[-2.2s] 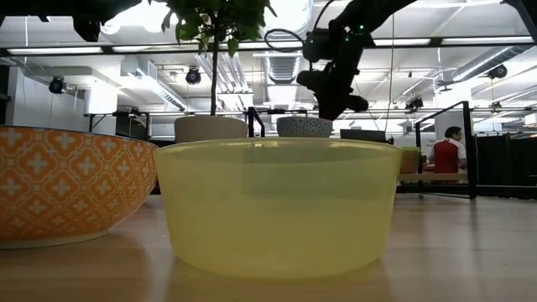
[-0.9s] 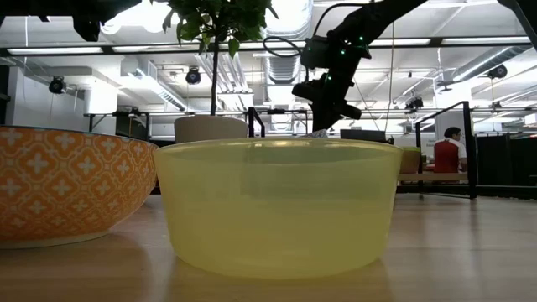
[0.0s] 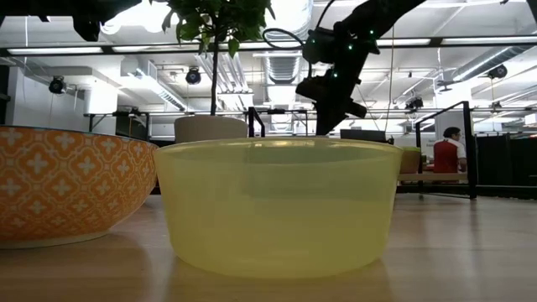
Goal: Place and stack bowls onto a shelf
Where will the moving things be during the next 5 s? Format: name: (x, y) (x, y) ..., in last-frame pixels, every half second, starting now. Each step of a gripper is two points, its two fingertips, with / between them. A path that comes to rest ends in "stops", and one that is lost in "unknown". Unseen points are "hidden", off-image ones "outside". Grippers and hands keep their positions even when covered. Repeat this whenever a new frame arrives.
orange plastic bowl: hidden hidden hidden hidden hidden hidden hidden hidden (34, 65) (145, 26) (239, 0)
robot's left gripper: outside outside (141, 0)/outside (138, 9)/(136, 3) (66, 31)/(67, 22) outside outside outside outside outside outside
robot's right gripper: (320, 137)/(320, 137) (315, 135)/(315, 135) (313, 77)/(313, 77) (350, 57)/(350, 57) (370, 71)/(370, 72) (370, 72)/(370, 72) (373, 69)/(373, 69) (373, 70)/(373, 70) (373, 69)/(373, 69) (376, 37)/(376, 37) outside

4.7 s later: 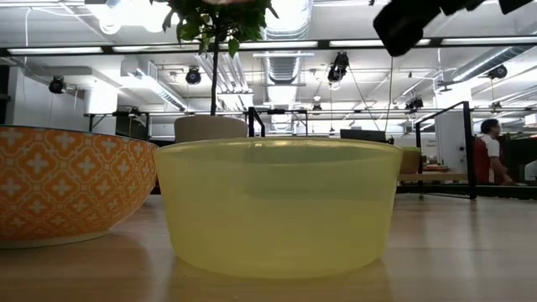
orange plastic bowl: (220, 0) (246, 0) (252, 0) (256, 3) (276, 25) (368, 86) (392, 123) (392, 142) (391, 155) stops
robot's left gripper: outside outside outside outside outside outside outside outside (185, 8)/outside (138, 72)/(131, 66) (99, 143)/(93, 144)
robot's right gripper: outside outside outside outside outside (373, 90)/(373, 90) (383, 120)/(383, 120) (382, 138)/(382, 138) (378, 138)/(380, 137) (376, 105)/(378, 107) (379, 66)/(379, 70)

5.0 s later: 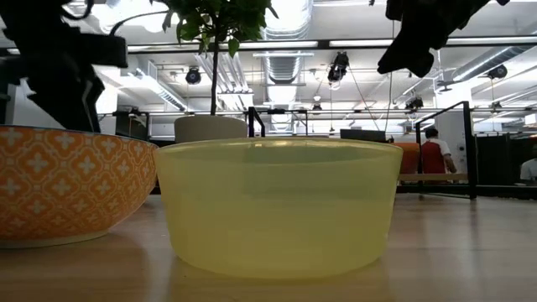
red patterned bowl: hidden hidden hidden hidden (186, 77) (265, 67) (293, 85) (296, 99) (295, 110) stops
robot's left gripper: (99, 143)/(93, 144) (115, 173)/(112, 179) (108, 193)/(107, 193) (118, 150)/(118, 150) (173, 61)/(173, 60) (274, 63)/(274, 63) (302, 89)/(302, 89) (313, 101)/(313, 101) (308, 117)/(309, 117) stops
robot's right gripper: (379, 66)/(379, 70) (384, 58)/(383, 63) (383, 60)/(381, 65) (393, 59)/(391, 64) (422, 57)/(417, 62) (440, 23)/(433, 30) (448, 16)/(440, 23) stops

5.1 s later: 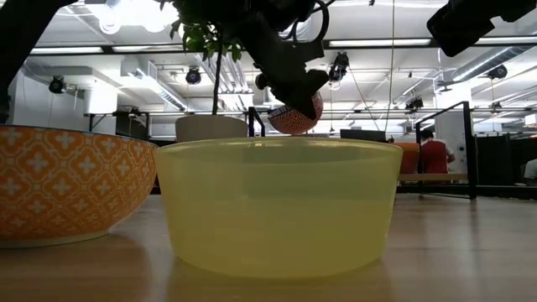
red patterned bowl: (294, 112) (298, 123) (299, 127) (299, 130) (299, 132) (300, 133) (298, 137) (296, 136) (297, 138) stops
robot's left gripper: (310, 115)/(310, 115) (309, 119)/(312, 121) (307, 113)/(315, 116) (303, 90)/(309, 92) outside outside outside outside outside stops
robot's right gripper: (448, 18)/(440, 25) (448, 18)/(440, 25) (448, 18)/(440, 25) (421, 19)/(416, 25) (360, 61)/(360, 61) (317, 89)/(317, 89) (311, 126)/(311, 126) (305, 113)/(305, 113) (301, 128)/(301, 128) (292, 108)/(292, 108) (293, 131)/(293, 131)

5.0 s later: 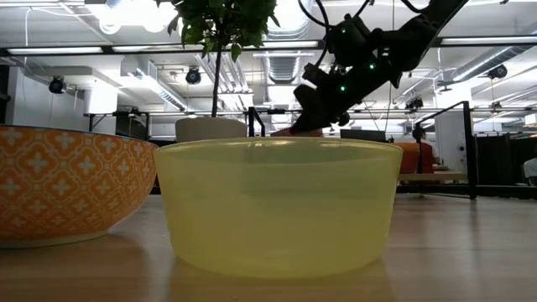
yellow translucent bowl: (278, 206) (278, 206) (278, 206) (278, 206) (278, 206) (278, 206) (278, 206) (278, 206) (278, 206) (279, 205) (296, 169)
robot's left gripper: outside outside outside outside (180, 43)/(170, 27) (178, 60)/(167, 50) (186, 39)/(184, 38) (179, 47)/(178, 48) stops
robot's right gripper: (293, 131)/(293, 131) (288, 128)/(288, 128) (295, 117)/(295, 117) (307, 66)/(307, 66) (321, 25)/(321, 25) (340, 29)/(340, 29) (350, 94)/(350, 94) (347, 121)/(360, 136) (331, 155)/(349, 168) (301, 183)/(317, 193) (315, 158)/(316, 158)

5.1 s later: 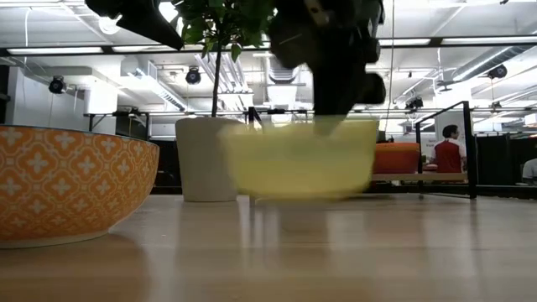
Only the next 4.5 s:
yellow translucent bowl: (300, 160) (350, 100) (384, 121) (389, 135) (390, 142) (390, 149) stops
robot's left gripper: (181, 44)/(180, 46) (182, 42)/(182, 44) (182, 40)/(183, 43) (182, 40)/(183, 43) (182, 40)/(183, 43) (182, 40)/(183, 43) (182, 40)/(183, 43) (160, 62)/(148, 48) (117, 150)/(99, 139) (79, 193)/(73, 191)
robot's right gripper: (321, 137)/(321, 137) (365, 84)/(365, 84) (398, 103)/(398, 103) (394, 118)/(394, 118) (391, 115)/(397, 116) (396, 129)/(396, 129) (395, 124)/(395, 124) (375, 72)/(375, 72) (399, 56)/(399, 56) (410, 73)/(410, 73)

